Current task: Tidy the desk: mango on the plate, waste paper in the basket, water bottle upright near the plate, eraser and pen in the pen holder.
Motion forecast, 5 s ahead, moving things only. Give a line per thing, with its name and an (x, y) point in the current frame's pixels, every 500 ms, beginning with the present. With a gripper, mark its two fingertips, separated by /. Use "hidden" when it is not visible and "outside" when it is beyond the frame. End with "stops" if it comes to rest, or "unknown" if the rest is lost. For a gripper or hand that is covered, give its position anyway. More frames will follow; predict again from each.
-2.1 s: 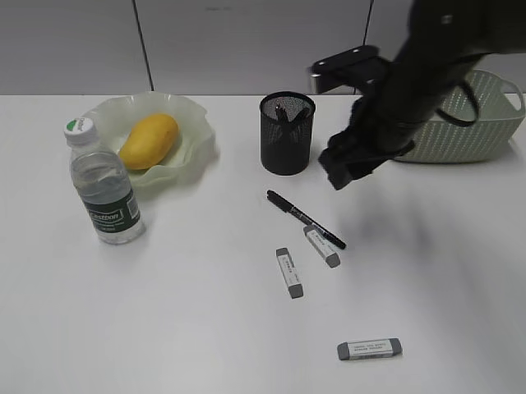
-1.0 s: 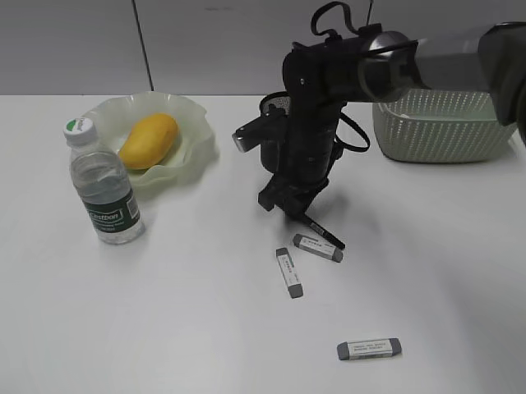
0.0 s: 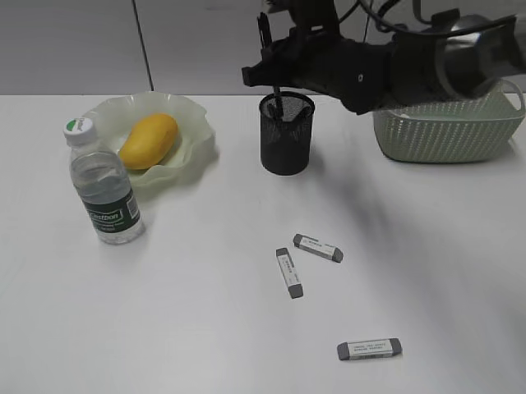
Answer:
black marker pen: (272, 64) (278, 97) (284, 130) stops
robot's left gripper: outside outside outside outside outside outside (69, 198)/(99, 211) (289, 269)/(303, 305) (364, 312)/(372, 351) (368, 332)/(376, 369) (369, 339)/(374, 364)
robot's right gripper: (269, 57)/(275, 55) (260, 87)/(284, 79) (315, 99)/(346, 86) outside outside stops

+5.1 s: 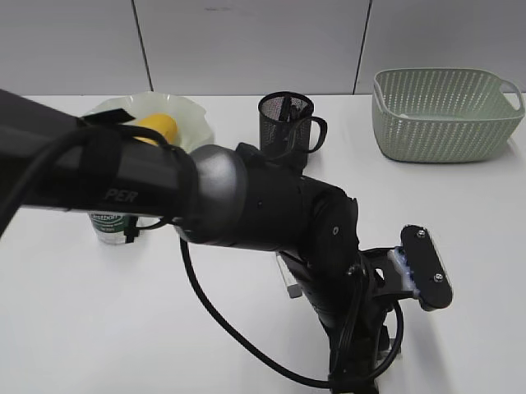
grey eraser with white sleeve: (369, 349) (411, 254) (294, 112) (231, 80) (238, 124) (244, 100) (249, 76) (262, 66) (284, 74) hidden hidden
robot's left gripper: (369, 342)/(374, 361) (407, 226)/(416, 238) (226, 32)/(237, 34) (240, 70)/(249, 75) (238, 190)/(243, 198) (245, 60)/(254, 63) (238, 48)/(246, 53) (270, 44)/(277, 48) (289, 68)/(296, 73) (280, 68)/(300, 80) (248, 84)/(258, 90)

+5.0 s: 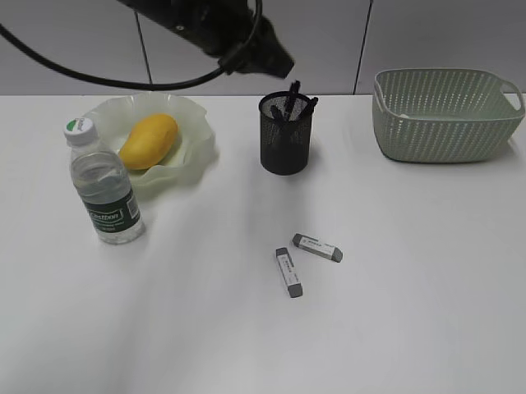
grey eraser with white sleeve: (317, 248) (317, 248) (317, 248) (317, 248) (317, 248) (317, 248) (317, 248) (317, 248) (318, 249) (289, 171) hidden
robot's left gripper: (263, 73)/(273, 80) (73, 107)/(88, 114) outside outside stops
robot's right gripper: outside outside outside outside outside (494, 241)/(524, 232) (314, 249)/(339, 239) (312, 239)/(329, 223) (303, 251)/(313, 231) (291, 207)/(298, 198) (279, 12)/(291, 9)

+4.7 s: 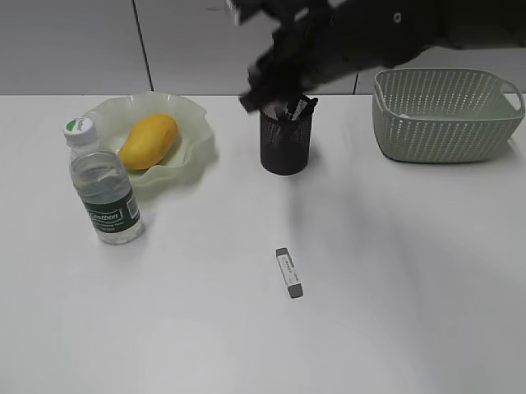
robot's left gripper: outside outside outside outside outside outside outside outside (6, 224)/(29, 223) (196, 227)/(227, 235) (268, 249)/(298, 252)
robot's right gripper: (256, 61)/(266, 54) (286, 58)/(296, 55) (279, 84)/(297, 81) (283, 83)/(320, 73) (505, 206)/outside outside stops

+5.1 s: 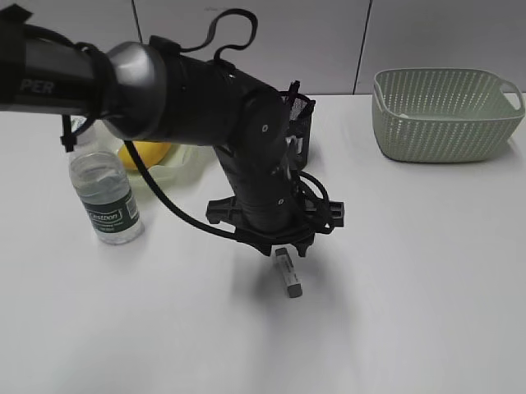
grey eraser with white sleeve: (289, 273) (288, 272) (280, 269) (317, 56) (274, 54) hidden hidden hidden hidden hidden hidden
robot's left gripper: (271, 248)/(301, 249) (266, 270)/(295, 267) (278, 264)/(284, 264) (321, 42)/(327, 42) (276, 51)/(280, 51) (277, 66)/(290, 67) (224, 67)/(246, 70) (158, 89)/(178, 96) outside outside outside

